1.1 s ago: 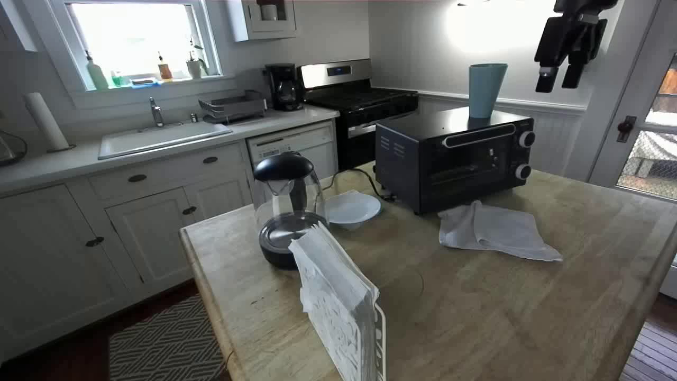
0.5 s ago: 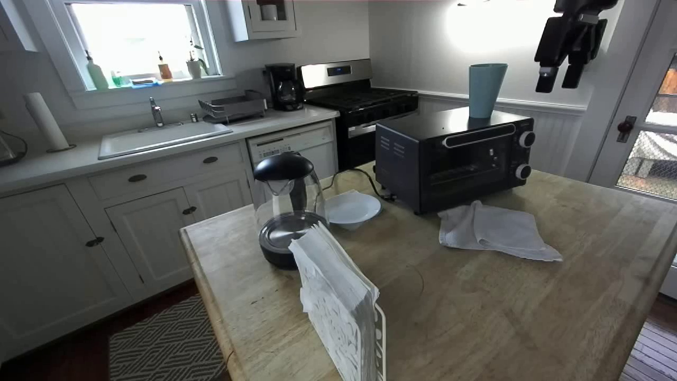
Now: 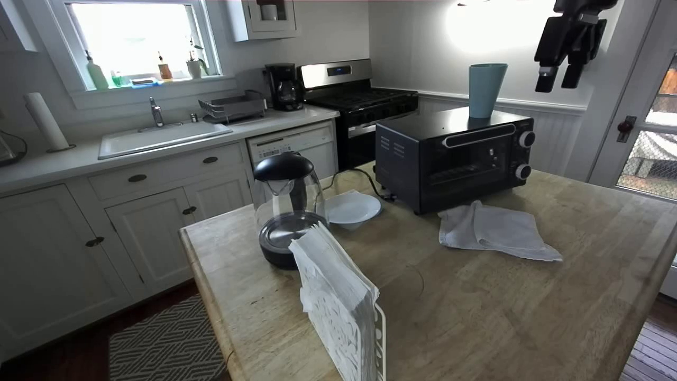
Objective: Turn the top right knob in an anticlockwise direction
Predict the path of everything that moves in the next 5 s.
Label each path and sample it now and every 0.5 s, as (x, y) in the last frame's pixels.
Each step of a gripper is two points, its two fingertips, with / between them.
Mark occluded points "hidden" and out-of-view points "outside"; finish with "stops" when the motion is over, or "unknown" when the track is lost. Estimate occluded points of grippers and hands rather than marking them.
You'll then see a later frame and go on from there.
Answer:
gripper: (569, 88)/(545, 92) (588, 75)/(567, 69) (634, 70)/(607, 56) (635, 108)/(603, 98) (617, 143)/(590, 134) (612, 142)/(586, 133) (589, 138)/(573, 125) (576, 144)/(565, 131) (559, 153)/(548, 138) (544, 153)/(533, 137) (535, 154)/(524, 137)

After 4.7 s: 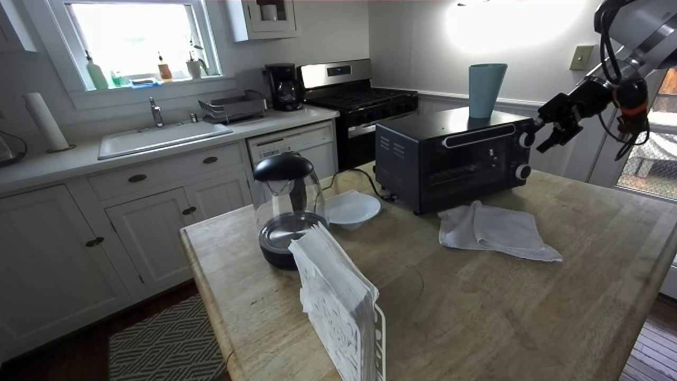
gripper: (540, 153)/(529, 137) (533, 153)/(522, 137) (528, 152)/(517, 135) (528, 152)/(517, 135) (528, 151)/(517, 135) (529, 150)/(517, 136) (533, 141)/(521, 130) (531, 131)/(520, 119) (529, 131)/(519, 118) (526, 125)/(514, 114) (557, 115)/(538, 110)

